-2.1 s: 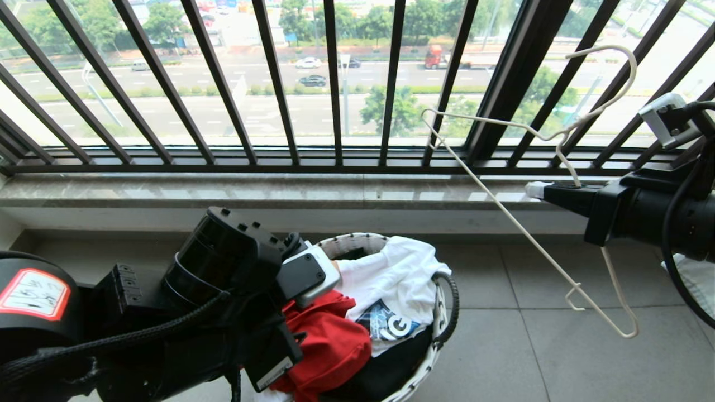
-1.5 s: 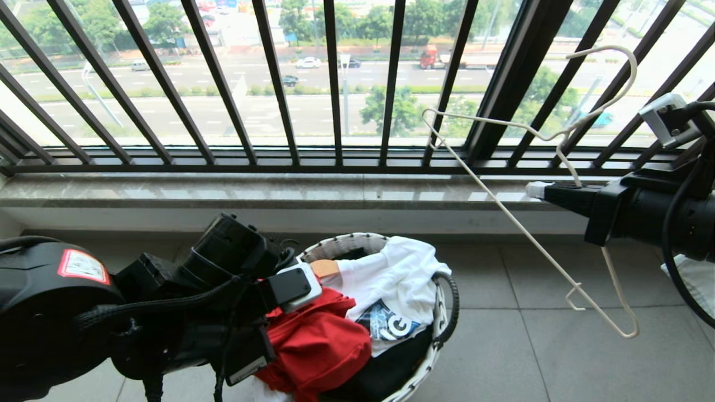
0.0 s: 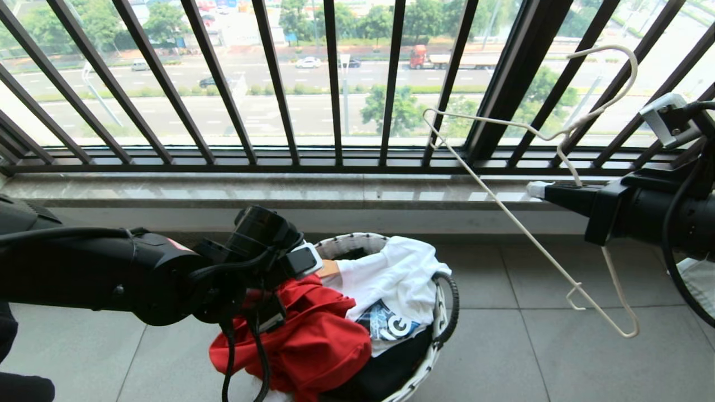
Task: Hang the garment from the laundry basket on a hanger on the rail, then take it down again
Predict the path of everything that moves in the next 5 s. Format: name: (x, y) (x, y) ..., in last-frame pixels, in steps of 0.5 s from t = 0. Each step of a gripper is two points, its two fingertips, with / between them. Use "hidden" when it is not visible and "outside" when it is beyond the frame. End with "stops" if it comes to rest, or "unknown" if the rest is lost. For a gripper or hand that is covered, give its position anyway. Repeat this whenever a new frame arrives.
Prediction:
cream wire hanger: (547, 184) (547, 184) (547, 184) (547, 184) (547, 184) (547, 184) (546, 185) (545, 188) (541, 194) (533, 200) (532, 201)
robot's left gripper: (262, 268)/(286, 314) (245, 239)/(275, 284) (240, 254)/(270, 301) (244, 263)/(273, 313) (248, 267)/(276, 317) (256, 265)/(282, 309) (266, 286)/(271, 294) (264, 276)/(265, 278) (261, 266)/(264, 268) (263, 261)/(266, 262) (267, 264)/(269, 266)
robot's right gripper: (532, 192)/(533, 192) (531, 193)/(533, 192) (531, 193)/(533, 192) (531, 193)/(533, 192) (532, 193)/(533, 192) (531, 193)/(533, 192) (530, 194)/(532, 193) (529, 195)/(530, 194) (524, 201)/(526, 200) (516, 206)/(518, 206) (516, 208)/(518, 207)

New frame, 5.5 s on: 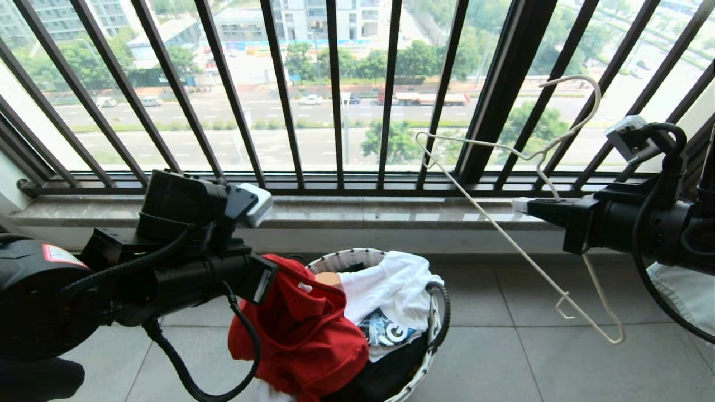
red T-shirt: (298, 328) (302, 334) (303, 341) (300, 345) (298, 346) (301, 340) (302, 335) (304, 336) (307, 337) (313, 336) (319, 336)
cream wire hanger: (532, 202) (532, 202) (533, 204) (534, 204) (534, 204) (505, 269) (470, 331) (436, 361) (417, 324) (421, 317) (423, 316)
robot's left gripper: (271, 258)/(273, 260) (273, 258)/(276, 260) (275, 258)/(277, 259) (276, 260)/(279, 261) (277, 261)/(279, 263) (281, 238)/(283, 239) (275, 230)/(278, 231) (279, 228)/(282, 228) (294, 229)/(297, 230) (303, 224)/(306, 224) (336, 241)/(339, 242)
robot's right gripper: (516, 208)/(518, 207) (516, 208)/(518, 207) (516, 210)/(518, 209) (516, 210)/(518, 209) (516, 210)/(518, 209) (489, 262)/(491, 261) (474, 333)/(475, 330) (450, 365)/(451, 362) (421, 330)/(422, 327) (416, 310)/(417, 309) (416, 316)/(418, 314)

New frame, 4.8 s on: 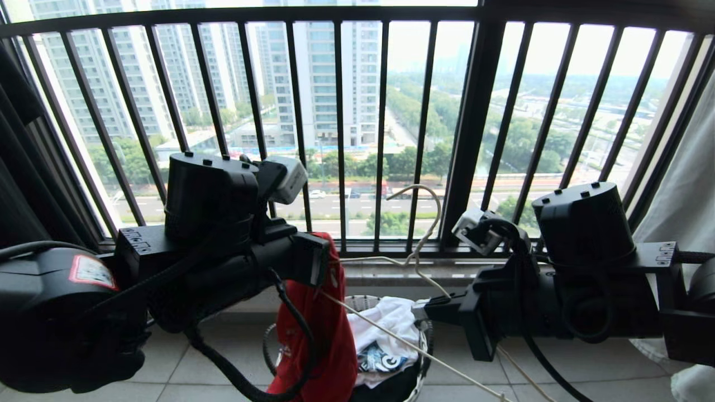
red T-shirt: (316, 335) (322, 338) (326, 331) (324, 320) (320, 317) (313, 317) (312, 318) (319, 329) (326, 329) (332, 328) (340, 321)
cream wire hanger: (423, 313) (422, 320) (421, 312) (426, 300) (430, 292) (433, 291) (434, 288) (441, 281) (433, 284) (426, 287) (428, 274)
robot's left gripper: (325, 233)/(327, 234) (344, 244)/(347, 245) (329, 213)/(332, 214) (295, 182)/(299, 182) (288, 179)/(291, 179) (277, 173)/(280, 173) (282, 176)/(285, 176) (319, 207)/(322, 207) (338, 217)/(341, 217) (334, 214)/(338, 214) (362, 224)/(366, 224)
robot's right gripper: (417, 312)/(418, 310) (412, 328)/(413, 326) (412, 319)/(414, 317) (416, 302)/(418, 301) (422, 292)/(423, 290) (426, 289)/(428, 287) (426, 286)/(428, 284) (431, 276)/(433, 274) (422, 290)/(424, 288) (416, 283)/(418, 282) (419, 267)/(422, 266)

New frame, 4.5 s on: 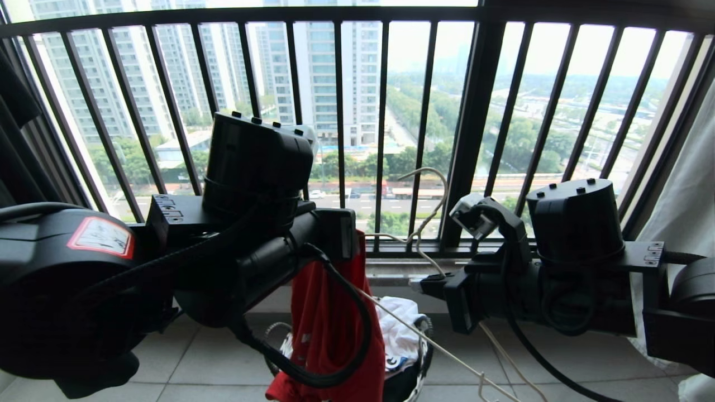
red T-shirt: (332, 328) (339, 322) (350, 320) (364, 317) (369, 316) (369, 316) (369, 316) (372, 313) (375, 307) (369, 313) (352, 315)
cream wire hanger: (426, 288) (428, 274) (426, 268) (425, 268) (425, 268) (426, 267) (426, 268) (428, 268) (436, 259) (429, 267) (409, 269)
robot's left gripper: (334, 214)/(338, 214) (359, 224)/(363, 224) (406, 232)/(410, 233) (439, 226)/(444, 226) (444, 223)/(448, 223) (413, 211)/(468, 217) (370, 214)/(449, 232) (307, 224)/(359, 234) (331, 250)/(334, 250) (308, 253)/(311, 254) (272, 245)/(274, 246)
robot's right gripper: (415, 286)/(417, 285) (420, 268)/(422, 267) (416, 259)/(418, 258) (414, 259)/(416, 259) (414, 260)/(416, 259) (415, 260)/(417, 259) (415, 260)/(417, 259) (415, 265)/(417, 264) (424, 253)/(426, 253) (417, 262)/(419, 261) (400, 271)/(402, 270)

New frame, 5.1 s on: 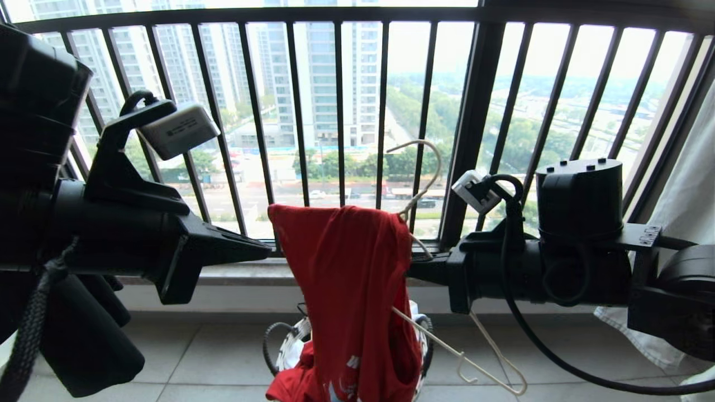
red T-shirt: (346, 315) (328, 343) (314, 350) (305, 357) (304, 353) (307, 348) (312, 343) (315, 342) (310, 339) (308, 343) (304, 342)
cream wire hanger: (403, 269) (376, 313) (363, 325) (355, 334) (355, 330) (358, 324) (362, 318) (365, 316) (362, 314) (359, 315) (349, 304)
robot's left gripper: (269, 247)/(271, 248) (267, 266)/(270, 271) (267, 272)/(282, 315) (272, 256)/(294, 312) (293, 240)/(318, 295) (311, 250)/(334, 302) (315, 256)/(339, 306) (317, 259)/(340, 310) (320, 272)/(330, 297) (323, 286)/(326, 292) (322, 287)/(323, 291)
robot's right gripper: (395, 270)/(396, 269) (374, 314)/(375, 312) (369, 331)/(370, 328) (365, 346)/(366, 343) (366, 344)/(367, 341) (371, 335)/(372, 332) (373, 332)/(374, 328) (375, 327)/(376, 324) (381, 306)/(381, 303) (380, 301)/(381, 298) (380, 305)/(388, 284)

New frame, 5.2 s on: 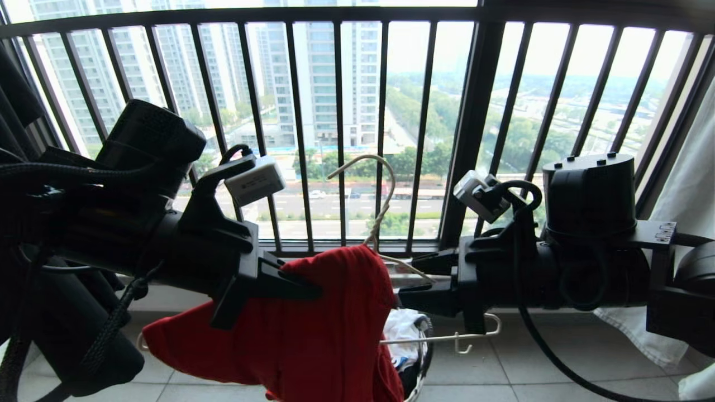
red T-shirt: (299, 336) (296, 321) (295, 312) (286, 295) (277, 279) (273, 272) (272, 272) (271, 269) (269, 267) (275, 261) (289, 270)
cream wire hanger: (341, 293) (331, 266) (331, 251) (318, 227) (306, 203) (299, 193) (296, 190) (292, 187) (287, 183) (281, 177) (292, 189)
robot's left gripper: (319, 284)/(321, 288) (313, 262)/(315, 266) (312, 251)/(314, 255) (295, 224)/(297, 227) (285, 198)/(288, 200) (282, 196)/(284, 198) (281, 196)/(284, 198) (281, 196)/(283, 198) (275, 191)/(277, 193) (267, 185)/(270, 187) (278, 199)/(281, 202)
robot's right gripper: (384, 299)/(398, 271) (406, 272)/(425, 240) (443, 229)/(456, 214) (454, 268)/(454, 267) (402, 322)/(406, 316) (374, 318)/(399, 297) (369, 325)/(403, 300) (359, 328)/(392, 305) (390, 296)/(390, 295) (414, 261)/(414, 260) (433, 238)/(434, 238)

